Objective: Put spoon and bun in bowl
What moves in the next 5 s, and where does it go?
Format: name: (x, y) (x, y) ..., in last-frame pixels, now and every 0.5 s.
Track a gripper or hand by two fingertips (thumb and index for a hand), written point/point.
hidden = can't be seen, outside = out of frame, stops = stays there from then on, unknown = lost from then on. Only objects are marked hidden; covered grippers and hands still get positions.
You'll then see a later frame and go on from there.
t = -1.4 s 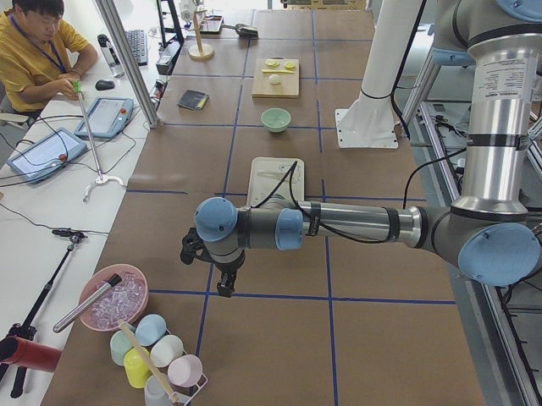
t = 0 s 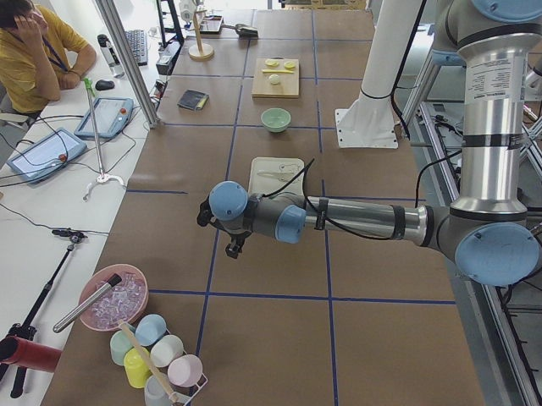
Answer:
white spoon: (271, 174) (271, 174) (271, 174) (271, 174) (271, 174) (271, 168) (271, 157) (268, 130) (266, 117) (267, 120) (268, 121)
robot's left gripper: (240, 249)/(252, 223) (256, 203)/(266, 182) (267, 183)/(274, 165) (270, 180)/(276, 165) (271, 179)/(274, 169) (272, 176)/(273, 173) (270, 155)/(271, 152) (266, 125)/(266, 121) (268, 116)/(268, 113) (268, 117)/(268, 112) (267, 121)/(267, 112)
robot's right gripper: (286, 8)/(283, 3) (287, 10)/(284, 6) (288, 12)/(284, 8) (289, 13)/(285, 10) stops

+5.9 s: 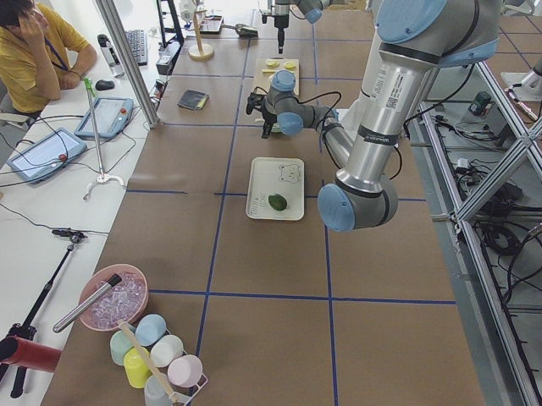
robot's left gripper: (264, 137)/(267, 129) (264, 140)/(267, 130) (264, 141)/(267, 130) (264, 141)/(267, 131) (264, 141)/(267, 131) (265, 140)/(267, 129) (262, 142)/(265, 131) (256, 150)/(261, 138) (255, 153)/(260, 141) (256, 157)/(261, 145) (252, 179)/(261, 167)
robot's right gripper: (282, 54)/(282, 49) (279, 71)/(279, 65) (278, 79)/(278, 73) (277, 82)/(277, 76) (277, 83)/(277, 78) (277, 82)/(277, 79) (275, 88)/(276, 87) (277, 110)/(279, 108) (277, 115)/(280, 113) (277, 111)/(282, 107) (276, 82)/(281, 79)

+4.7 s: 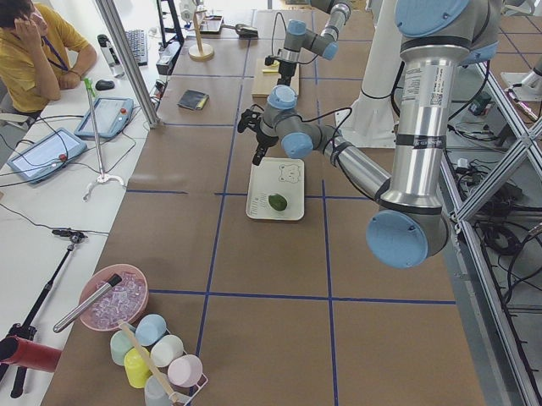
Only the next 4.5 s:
hand on the left: (16, 26)/(17, 19) (16, 26)/(17, 19) (16, 26)/(16, 19) (15, 26)/(16, 19) (14, 27)/(15, 20) (14, 27)/(14, 20) (14, 26)/(14, 20) (14, 27)/(15, 20) (23, 29)/(26, 20) (41, 32)/(44, 19)
robot's left gripper: (255, 165)/(262, 152) (250, 197)/(261, 184) (233, 240)/(247, 226) (233, 266)/(246, 247) (240, 278)/(250, 251) (244, 274)/(253, 245) (246, 275)/(254, 246) (245, 277)/(253, 247) (240, 283)/(249, 254) (242, 287)/(255, 259)
robot's right gripper: (278, 101)/(283, 97) (272, 66)/(276, 61) (273, 28)/(274, 24) (279, 13)/(278, 8) (283, 5)/outside (281, 6)/(278, 0) (282, 7)/(280, 1) stops

